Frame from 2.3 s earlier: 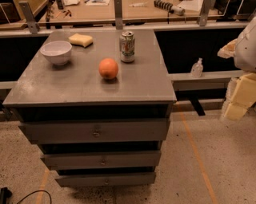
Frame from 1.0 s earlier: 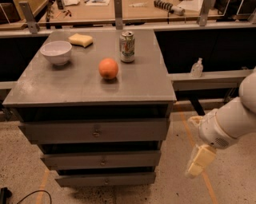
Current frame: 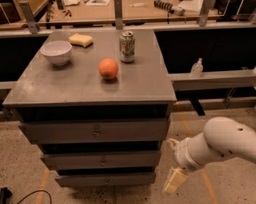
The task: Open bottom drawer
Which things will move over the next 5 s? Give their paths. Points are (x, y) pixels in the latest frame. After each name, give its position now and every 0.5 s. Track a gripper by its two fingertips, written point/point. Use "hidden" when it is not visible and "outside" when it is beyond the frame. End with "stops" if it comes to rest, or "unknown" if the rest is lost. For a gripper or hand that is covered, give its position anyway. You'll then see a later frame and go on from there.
white robot gripper with yellow fingers: (168, 140)/(166, 192) (150, 152)/(149, 200) (141, 163)/(141, 202) (138, 170)/(138, 202) (136, 171)/(137, 202) (133, 171)/(135, 202) (133, 171)/(134, 202) (136, 169)/(136, 202) (137, 168)/(136, 201) (136, 169)/(135, 195) (134, 170)/(133, 186)

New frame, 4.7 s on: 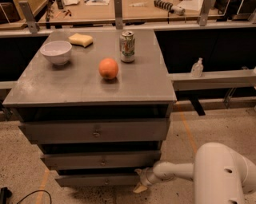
white robot gripper with yellow fingers: (135, 170)/(134, 192) (134, 170)/(133, 185) (134, 171)/(133, 180) (134, 171)/(133, 180) (134, 171)/(133, 180) (134, 171)/(133, 180) (134, 171)/(133, 180) (133, 173)/(132, 185) (128, 181)/(130, 196) (125, 190)/(130, 202) (124, 200)/(133, 202)

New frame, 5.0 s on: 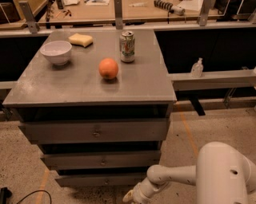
white robot gripper with yellow fingers: (124, 200)/(133, 202) (130, 183)/(134, 202) (134, 174)/(138, 202) (136, 171)/(137, 202) (138, 167)/(136, 202) (135, 170)/(134, 195) (134, 171)/(132, 186) (134, 171)/(133, 182) (134, 173)/(133, 182) stops

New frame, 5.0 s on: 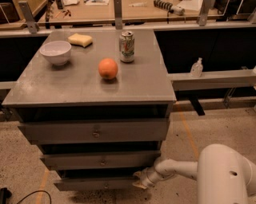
white robot gripper with yellow fingers: (134, 174)/(132, 184) (133, 177)/(132, 186) (133, 179)/(132, 187) (132, 180)/(131, 190) (132, 180)/(130, 193) (132, 181)/(130, 194) (132, 182)/(130, 196) stops

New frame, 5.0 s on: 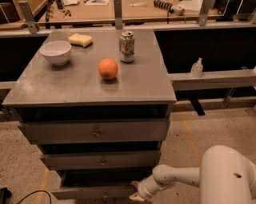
white robot gripper with yellow fingers: (132, 183)/(130, 197) (132, 183)/(130, 197) (132, 183)/(130, 197) (132, 183)/(130, 197) (132, 183)/(130, 197) (132, 183)/(130, 197) (132, 183)/(130, 197) (132, 183)/(130, 197) (131, 183)/(130, 197) (131, 182)/(131, 202) (131, 178)/(134, 202)

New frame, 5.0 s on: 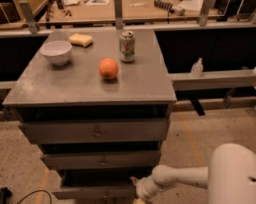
white robot gripper with yellow fingers: (131, 178)/(134, 202) (126, 177)/(126, 202) (125, 173)/(125, 202) (128, 172)/(129, 202) (130, 175)/(132, 202) (130, 175)/(133, 202) (130, 180)/(133, 202) (130, 182)/(131, 202) (130, 183)/(130, 201) (130, 183)/(129, 197) (130, 183)/(129, 196)

